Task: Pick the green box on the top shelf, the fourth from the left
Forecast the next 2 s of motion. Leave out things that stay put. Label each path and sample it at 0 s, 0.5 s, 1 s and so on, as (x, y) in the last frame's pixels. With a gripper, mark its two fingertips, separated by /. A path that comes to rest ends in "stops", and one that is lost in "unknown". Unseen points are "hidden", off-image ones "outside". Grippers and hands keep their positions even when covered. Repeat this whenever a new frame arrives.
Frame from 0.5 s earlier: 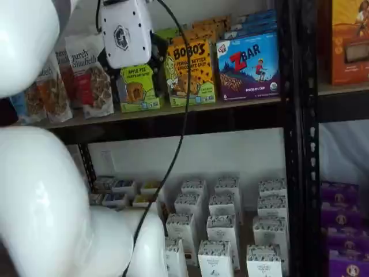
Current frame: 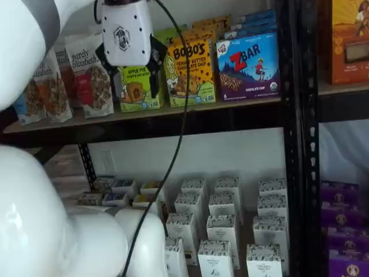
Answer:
white gripper with black fingers: (115, 101)/(154, 98) (116, 97)/(154, 93) (117, 93)/(153, 89) (123, 86)/(156, 82) (129, 77)/(160, 73)

